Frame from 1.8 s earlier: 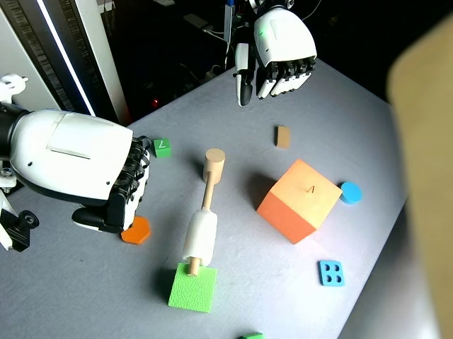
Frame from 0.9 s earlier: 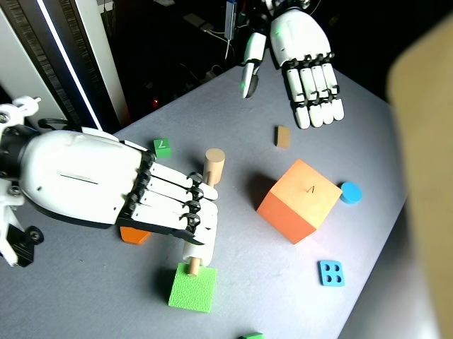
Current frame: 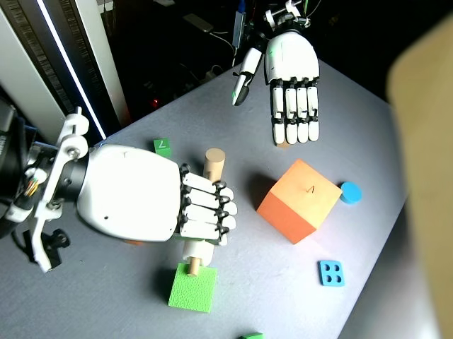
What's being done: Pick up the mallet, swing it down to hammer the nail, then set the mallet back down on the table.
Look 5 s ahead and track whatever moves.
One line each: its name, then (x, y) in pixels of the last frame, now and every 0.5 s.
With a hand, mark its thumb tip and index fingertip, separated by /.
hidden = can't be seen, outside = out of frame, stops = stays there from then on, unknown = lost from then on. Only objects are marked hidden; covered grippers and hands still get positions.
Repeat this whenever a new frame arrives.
wooden mallet with white padded grip: (205, 215) (205, 215) (205, 215) (205, 215) (205, 215) (204, 215) (204, 215) (202, 215) (198, 216) (193, 210) (191, 207)
large green textured cube: (193, 287) (193, 287) (193, 287) (193, 287) (193, 287) (193, 287) (193, 287) (188, 290) (176, 299) stops
left robot hand: (170, 185)/(231, 195) (184, 200)/(239, 217) (198, 211)/(253, 225) (197, 216)/(250, 227) (197, 219)/(249, 228) (197, 219)/(247, 229) (198, 219)/(245, 230) (199, 218)/(231, 227) (195, 220)/(208, 225) (186, 211)/(200, 216) (181, 206)/(197, 211)
right robot hand: (235, 105)/(280, 143) (239, 112)/(283, 148) (237, 118)/(282, 155) (236, 125)/(280, 162) (237, 129)/(281, 166) (239, 131)/(284, 167) (240, 133)/(285, 169) stops

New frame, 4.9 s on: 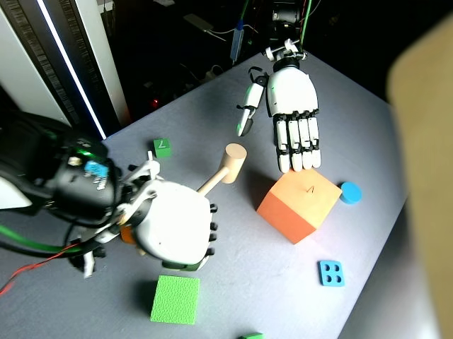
wooden mallet with white padded grip: (188, 206) (200, 212) (211, 214) (222, 212) (238, 209) (256, 207) (258, 211) (252, 216) (227, 213) (186, 211) (177, 209)
left robot hand: (179, 205)/(194, 210) (190, 211)/(208, 217) (201, 211)/(220, 220) (212, 208)/(232, 220) (226, 206)/(245, 220) (242, 203)/(257, 219) (244, 207)/(257, 221) (238, 213)/(251, 226) (213, 208)/(230, 225) (179, 206)/(195, 217) (174, 204)/(188, 210)

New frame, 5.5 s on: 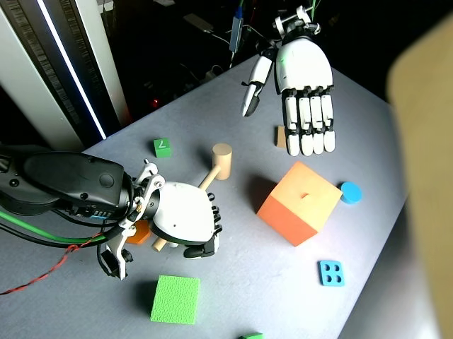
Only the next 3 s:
wooden mallet with white padded grip: (190, 204) (188, 208) (188, 208) (188, 208) (188, 213) stops
left robot hand: (184, 201)/(198, 206) (181, 204)/(199, 210) (181, 201)/(208, 210) (180, 199)/(215, 210) (180, 194)/(226, 210) (166, 173)/(223, 210) (150, 177)/(174, 196)
right robot hand: (245, 116)/(294, 155) (243, 115)/(294, 154) (240, 115)/(290, 154) (238, 114)/(288, 153) (239, 114)/(289, 154) (235, 112)/(280, 155) (248, 118)/(273, 133)

